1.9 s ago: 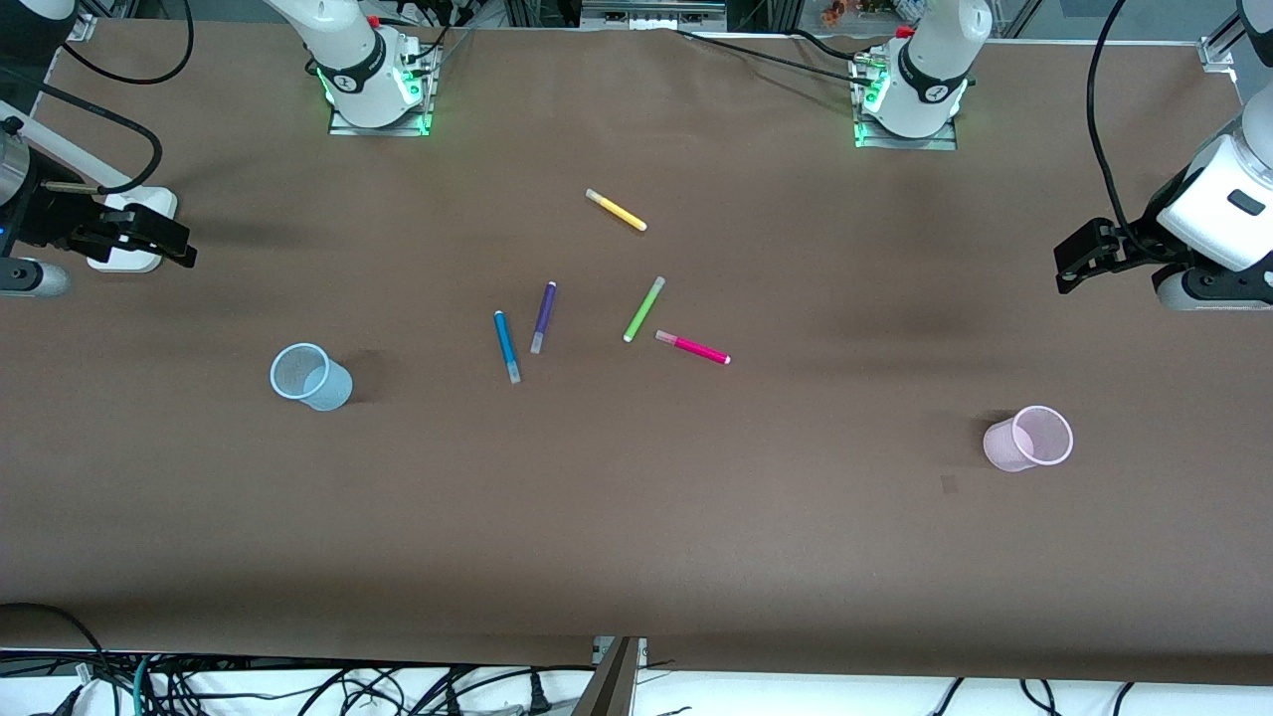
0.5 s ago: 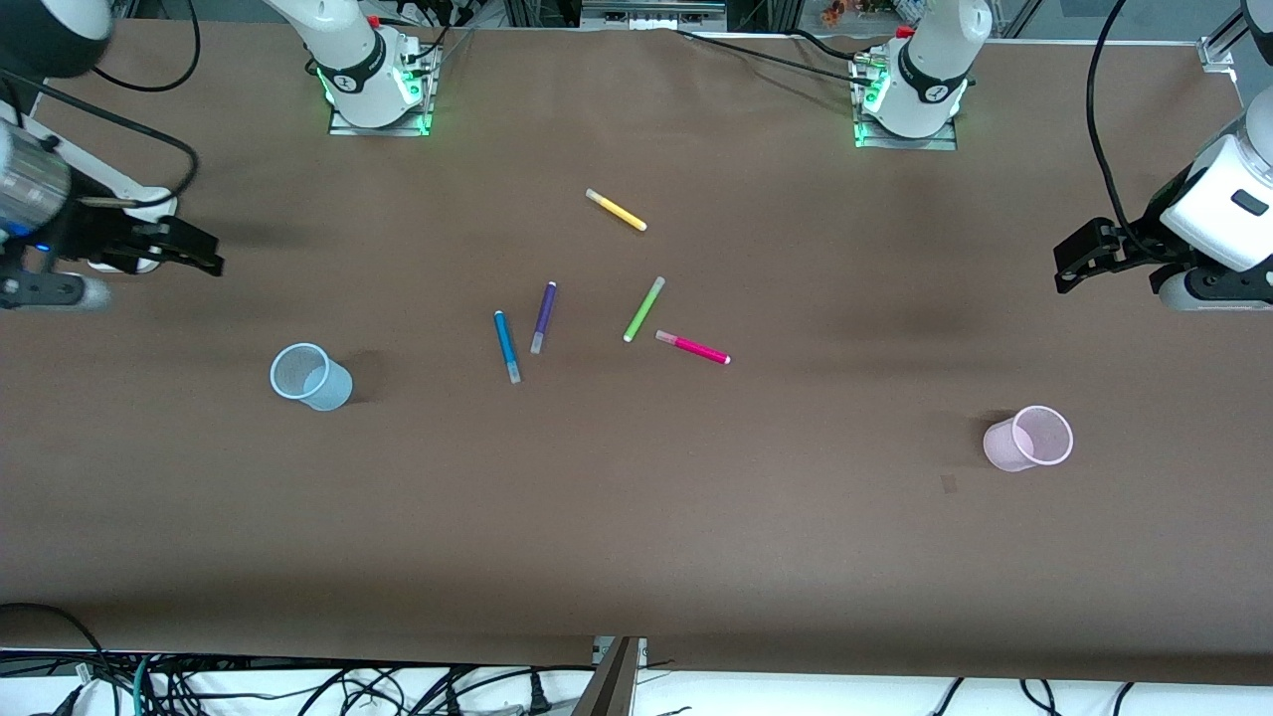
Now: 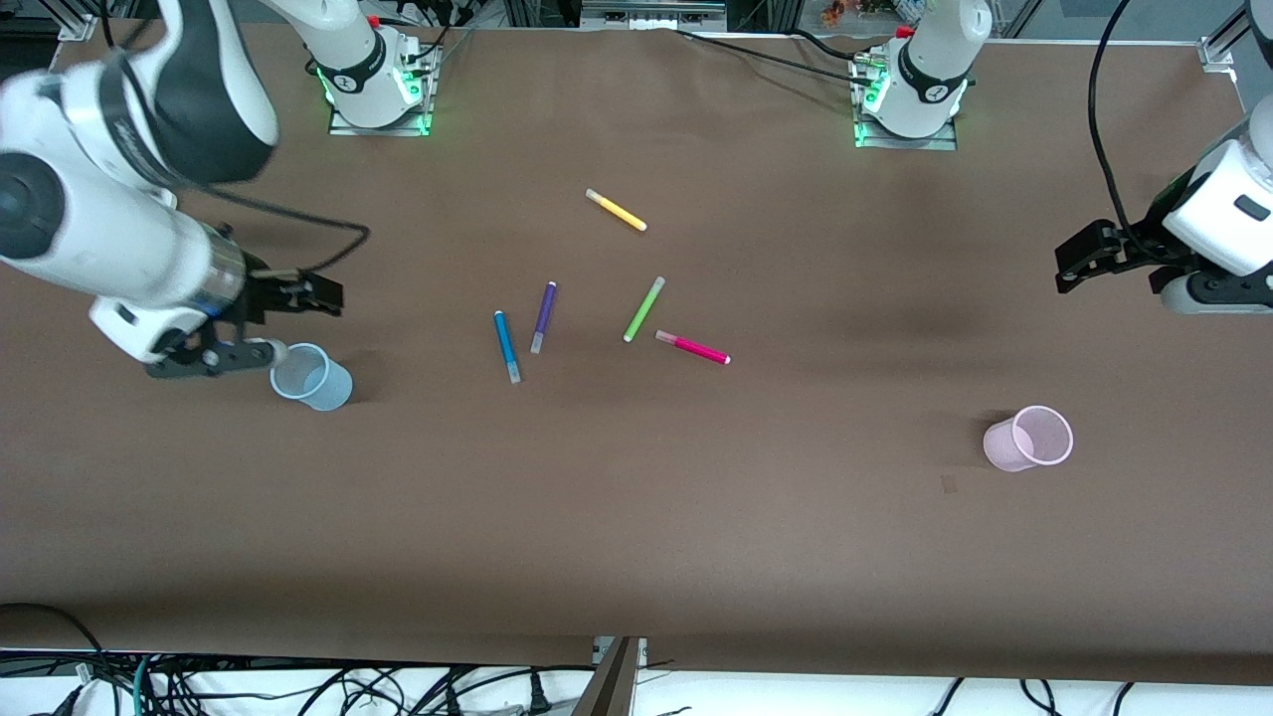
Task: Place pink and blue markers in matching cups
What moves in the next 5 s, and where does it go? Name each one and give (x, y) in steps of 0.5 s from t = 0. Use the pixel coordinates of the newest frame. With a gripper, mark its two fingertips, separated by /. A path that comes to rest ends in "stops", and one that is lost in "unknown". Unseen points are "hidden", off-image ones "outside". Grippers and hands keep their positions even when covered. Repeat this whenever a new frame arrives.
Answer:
blue marker: (507, 346) (507, 346) (507, 346) (507, 346) hidden hidden hidden hidden hidden hidden (284, 350)
robot's left gripper: (1062, 285)/(1148, 284) (1055, 286)/(1141, 286) (1061, 286)/(1147, 285) (1067, 287)/(1153, 286) (1066, 289)/(1152, 288) (1035, 298)/(1117, 300) (1028, 313)/(1106, 311) (933, 320)/(1003, 297) (805, 341)/(859, 304) (743, 394)/(777, 349) (726, 406)/(751, 358)
robot's right gripper: (265, 318)/(335, 311) (364, 366)/(426, 354) (439, 383)/(495, 367) (468, 387)/(519, 370) (474, 382)/(520, 367) (490, 377)/(515, 368) (502, 374)/(510, 371) (488, 384)/(497, 380) (407, 381)/(417, 374) (338, 371)/(347, 362) (290, 349)/(296, 338)

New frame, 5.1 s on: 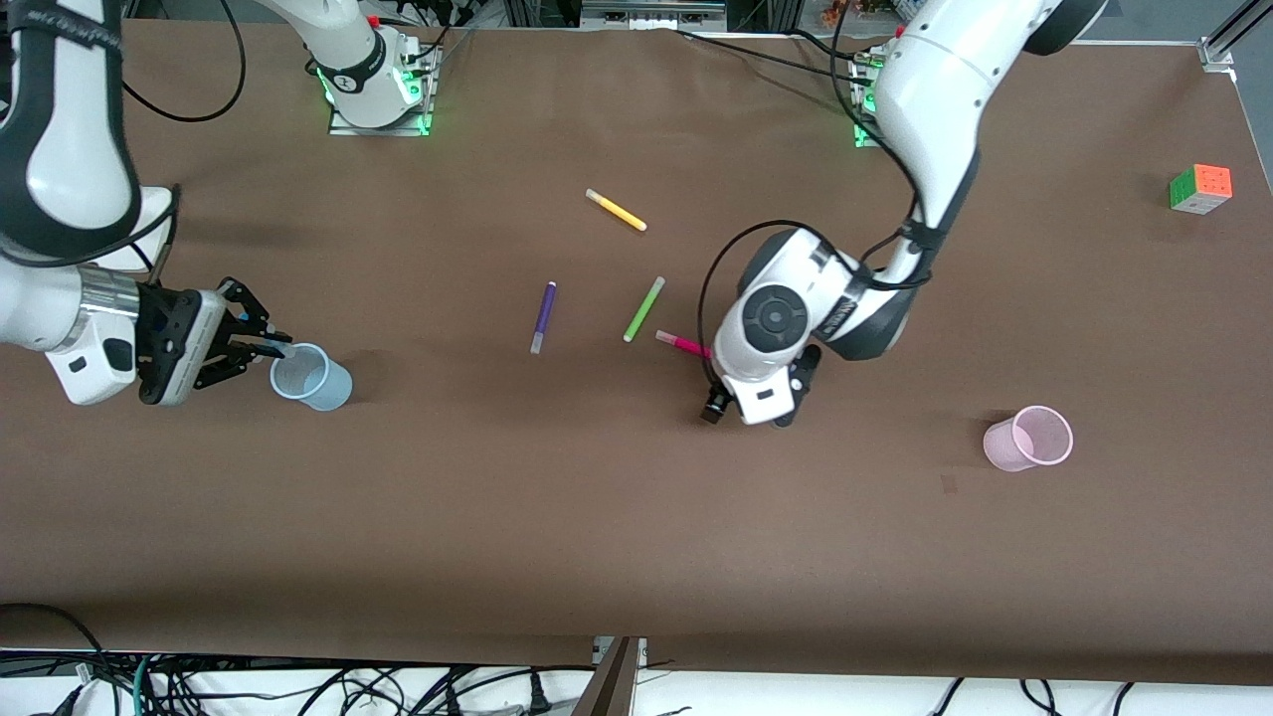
blue marker: (284, 350) (292, 359) (300, 362) (299, 362) (305, 369) (311, 377) stops
pink marker: (692, 348) (692, 348) (692, 348) (700, 350) (740, 357) (781, 365) (834, 374) (908, 385) (981, 395) (1019, 403) (1030, 409)
robot's left gripper: (712, 406)/(735, 358) (688, 387)/(712, 342) (682, 380)/(704, 339) (679, 368)/(692, 339) (686, 361)/(690, 352) (740, 379)/(743, 369) (845, 376)/(850, 365) (942, 394)/(946, 383) (988, 403)/(991, 393) (1012, 409)/(1013, 400) (1040, 421)/(1037, 411)
robot's right gripper: (281, 352)/(286, 340) (308, 368)/(311, 356) (312, 369)/(312, 358) (314, 362)/(313, 352) (322, 365)/(321, 354) (326, 374)/(325, 351) (300, 403)/(303, 342) (251, 408)/(274, 348) (232, 383)/(280, 341) (206, 329)/(271, 315) (148, 274)/(219, 267)

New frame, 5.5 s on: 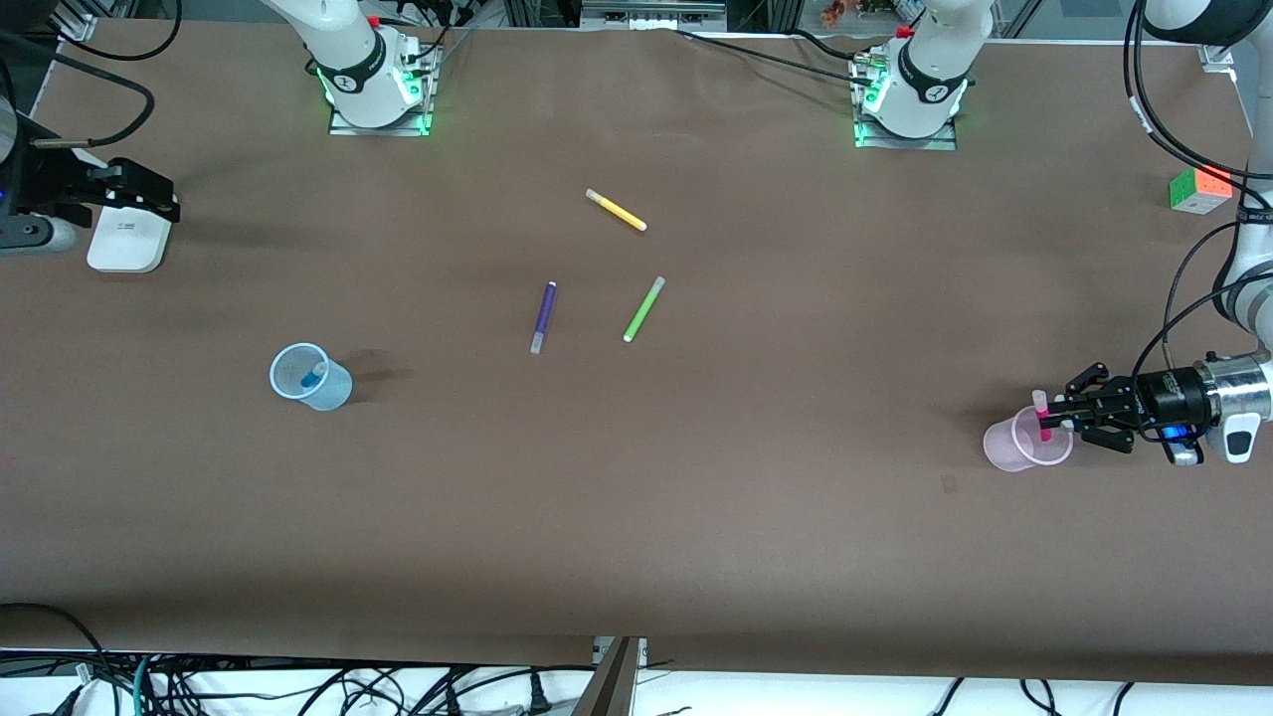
pink marker: (1042, 416) (1034, 433) (1026, 447) stops
robot's left gripper: (1042, 422)/(1039, 412) (1040, 419)/(1037, 409) (1055, 437)/(1038, 394) (1073, 418)/(1080, 372) (1031, 347)/(1080, 311) (981, 282)/(1050, 256) (982, 274)/(1051, 258) (1008, 269)/(1085, 267) stops

